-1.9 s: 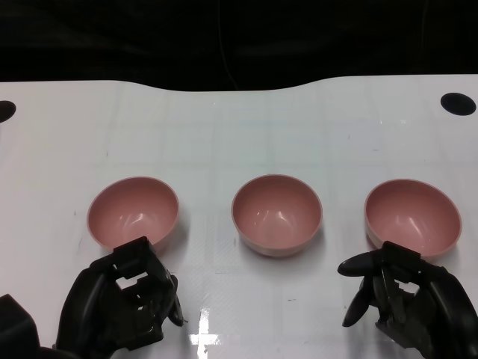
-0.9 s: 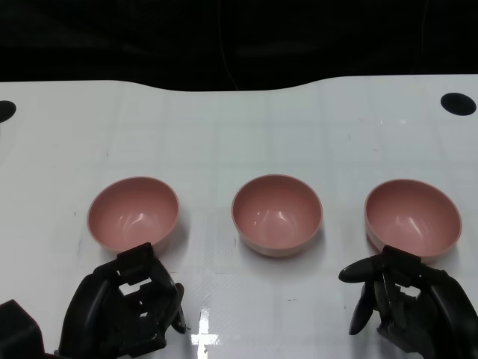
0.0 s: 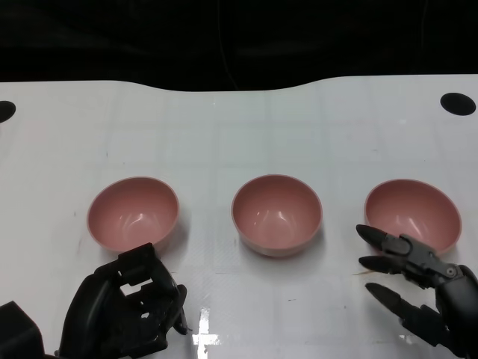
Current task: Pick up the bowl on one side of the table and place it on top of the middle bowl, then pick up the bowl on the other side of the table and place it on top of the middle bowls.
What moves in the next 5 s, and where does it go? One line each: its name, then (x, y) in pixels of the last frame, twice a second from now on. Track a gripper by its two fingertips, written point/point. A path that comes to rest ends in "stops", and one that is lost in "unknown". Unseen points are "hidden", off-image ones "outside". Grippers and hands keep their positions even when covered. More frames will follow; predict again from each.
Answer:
pink bowl: (412, 221) (412, 221) (412, 221) (412, 221) (399, 201) (378, 168) (324, 155) (291, 177) (286, 190) (287, 199) (288, 204)
pink bowl: (276, 215) (276, 215) (276, 215) (276, 215) (276, 215) (276, 215) (276, 215) (276, 215) (280, 214) (285, 211) (288, 210)
left gripper: (184, 286)/(186, 334) (182, 286)/(185, 334) (182, 289)/(183, 337) (182, 290)/(184, 338) (185, 290)/(187, 338) (189, 290)/(191, 338) (189, 290)/(191, 337) (187, 289)/(190, 337) (189, 287)/(192, 336) (192, 286)/(194, 334) (193, 285)/(196, 333)
right gripper: (366, 285)/(356, 227) (370, 277)/(371, 199) (376, 270)/(374, 189) (381, 266)/(374, 197) (370, 247)/(365, 195) (349, 215)/(352, 180) (307, 207)/(306, 175) (284, 227)/(277, 197) (281, 236)/(268, 197) (282, 239)/(261, 190) (285, 242)/(262, 179)

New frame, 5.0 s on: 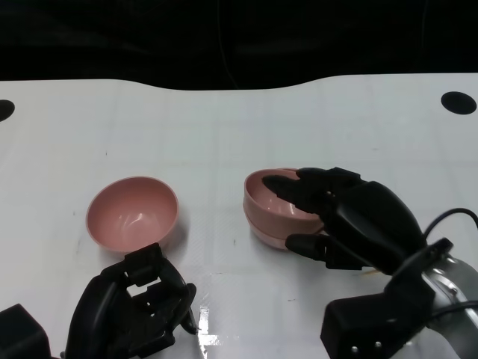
pink bowl: (133, 218) (133, 218) (133, 218) (133, 218) (133, 218) (133, 218) (133, 218) (128, 212) (157, 171) (232, 152) (278, 149)
left gripper: (193, 285)/(196, 333) (191, 284)/(194, 332) (184, 281)/(189, 328) (181, 282)/(181, 290) (180, 288)/(165, 200) (167, 279)/(167, 200) (155, 271)/(170, 200) (149, 255)/(158, 217) (179, 217)/(182, 182) (239, 202)/(249, 167) (276, 198)/(296, 155)
right gripper: (285, 242)/(262, 179) (310, 254)/(289, 188) (349, 265)/(320, 238) (377, 272)/(345, 273) (387, 271)/(359, 287) (386, 270)/(358, 286) (385, 270)/(358, 284) (384, 270)/(357, 284) (382, 271)/(356, 286) (377, 274)/(351, 289) (375, 275)/(348, 291)

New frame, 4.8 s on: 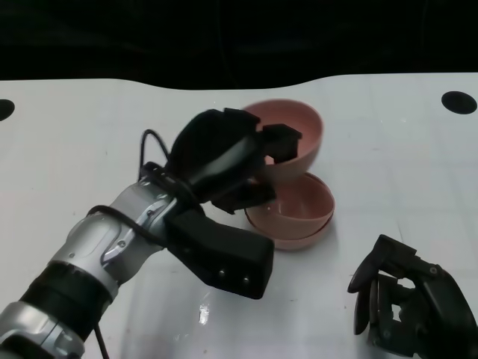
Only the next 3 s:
pink bowl: (276, 141) (281, 160) (286, 180) (289, 192) stops
left gripper: (275, 194)/(290, 158) (278, 205)/(305, 151) (281, 216)/(320, 143) (267, 228)/(303, 144) (229, 244)/(242, 167) (185, 264)/(187, 238) (170, 274)/(178, 264)

